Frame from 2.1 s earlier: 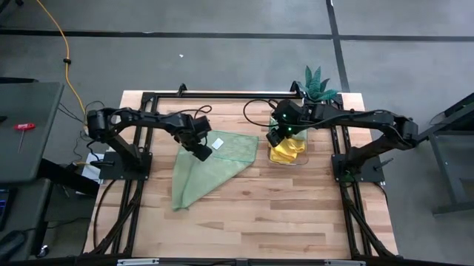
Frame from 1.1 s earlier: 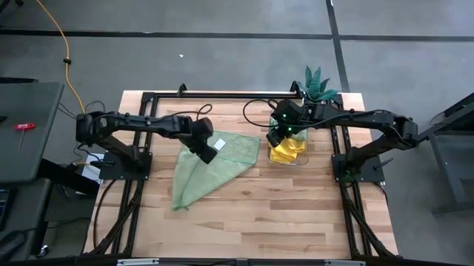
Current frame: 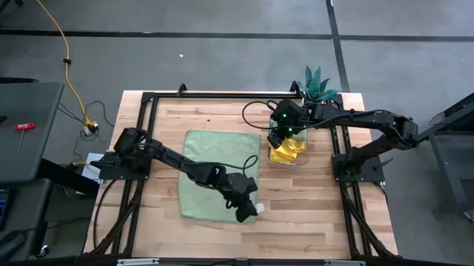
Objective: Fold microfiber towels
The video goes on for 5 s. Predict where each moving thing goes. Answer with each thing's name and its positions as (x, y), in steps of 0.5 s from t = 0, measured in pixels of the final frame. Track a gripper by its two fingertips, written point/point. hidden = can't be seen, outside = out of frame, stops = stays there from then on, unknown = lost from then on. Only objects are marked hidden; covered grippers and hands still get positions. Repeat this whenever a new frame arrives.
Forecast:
robot's left gripper: (256, 212)/(257, 215) (227, 189)/(227, 196) (188, 218)/(186, 223) (188, 231)/(188, 231) (191, 214)/(191, 214) (195, 194)/(195, 194) (188, 213)/(188, 213) (182, 217)/(182, 217) (185, 203)/(185, 203) (195, 188)/(195, 188) (184, 218)/(184, 218)

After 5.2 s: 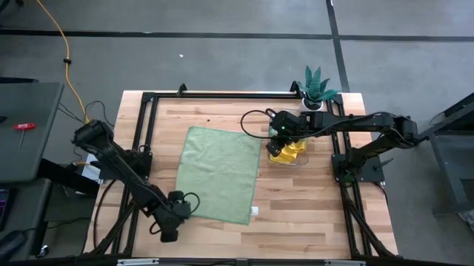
light green microfiber towel: (218, 174) (219, 174) (221, 170) (223, 166) stops
robot's left gripper: (183, 223)/(183, 223) (188, 210)/(188, 210) (195, 200)/(195, 200) (203, 188)/(203, 188) (208, 174)/(208, 174) (220, 160)/(220, 160) (203, 186)/(203, 186) (204, 186)/(202, 192) (204, 183)/(202, 188) (204, 185)/(204, 185) (202, 196)/(202, 196)

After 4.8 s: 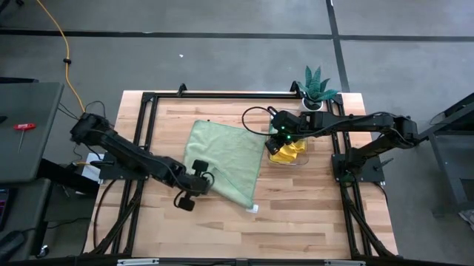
light green microfiber towel: (224, 162) (224, 164) (221, 168) (220, 174) (220, 174) (220, 174) (220, 174) (220, 175) (222, 180) (223, 185) (221, 178)
robot's left gripper: (206, 189)/(206, 189) (186, 200)/(186, 200) (178, 208)/(178, 208) (176, 211)/(176, 211) (174, 212)/(174, 212) (175, 212)/(175, 212) (175, 212)/(175, 212) (174, 212)/(174, 212) (173, 214)/(173, 214) (170, 230)/(170, 230) (173, 194)/(173, 194)
robot's right gripper: (269, 143)/(273, 140) (267, 144)/(271, 141) (258, 171)/(260, 166) (263, 211)/(262, 205) (257, 225)/(255, 219) (261, 221)/(259, 215) (260, 221)/(257, 215) (259, 226)/(256, 220) (259, 222)/(259, 222) (261, 230)/(261, 230) (254, 195)/(254, 195)

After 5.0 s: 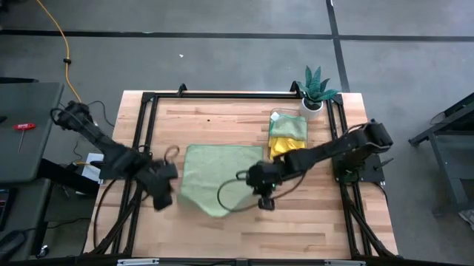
light green microfiber towel: (221, 178) (221, 170) (222, 168) stops
robot's left gripper: (173, 194)/(173, 194) (177, 155)/(177, 155) (181, 147)/(181, 147) (184, 139)/(184, 139) (183, 138)/(184, 138) (181, 129)/(186, 134) (183, 168)/(183, 176) (183, 177)/(182, 184) (182, 180)/(182, 185) (181, 184)/(181, 185) (181, 185)/(180, 185)
robot's right gripper: (254, 195)/(254, 195) (254, 164)/(254, 164) (259, 155)/(259, 155) (260, 147)/(260, 147) (260, 147)/(260, 146) (254, 143)/(259, 136) (254, 180)/(257, 170) (254, 181)/(257, 171) (254, 186)/(256, 176) (256, 193)/(256, 183) (259, 192)/(259, 188)

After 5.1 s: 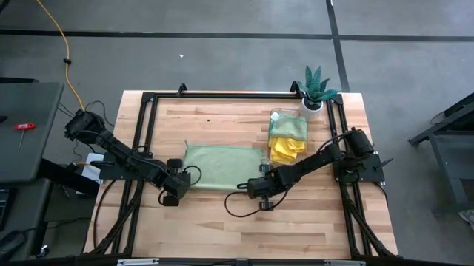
light green microfiber towel: (223, 167) (221, 198) (221, 208) (223, 206) (224, 204) stops
robot's left gripper: (180, 186)/(180, 186) (176, 219)/(176, 219) (179, 228)/(179, 228) (180, 207)/(180, 207) (178, 205)/(178, 205) (177, 203)/(177, 204) (178, 200)/(179, 203) (187, 206)/(188, 210) (180, 208)/(180, 210) stops
robot's right gripper: (260, 192)/(260, 190) (263, 220)/(263, 220) (263, 218)/(263, 218) (261, 199)/(261, 199) (263, 194)/(263, 194) (262, 192)/(263, 192) (258, 185)/(262, 177) (276, 198)/(278, 188) (276, 194)/(281, 190) (268, 194)/(273, 192) (259, 199)/(265, 197)

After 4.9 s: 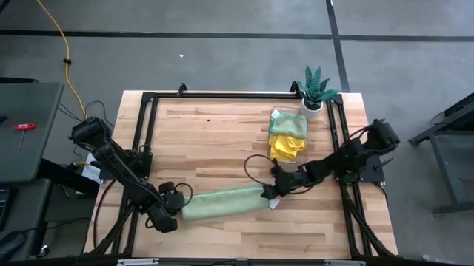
light green microfiber towel: (224, 203) (234, 200) (244, 196) (253, 193) (246, 194) (241, 194) stops
robot's left gripper: (180, 209)/(180, 209) (180, 209)/(180, 209) (192, 203)/(192, 203) (212, 200)/(212, 200) (219, 200)/(219, 200) (221, 200)/(221, 200) (221, 200)/(221, 200) (221, 200)/(221, 200) (212, 194)/(212, 194) (213, 205)/(213, 205) (216, 200)/(216, 200)
robot's right gripper: (262, 197)/(267, 195) (252, 200)/(257, 198) (281, 189)/(281, 189) (285, 186)/(285, 186) (258, 193)/(258, 193) (240, 195)/(240, 195) (233, 195)/(235, 195) (226, 194)/(233, 193) (260, 194)/(268, 187) (263, 202)/(270, 199) (257, 192)/(264, 191)

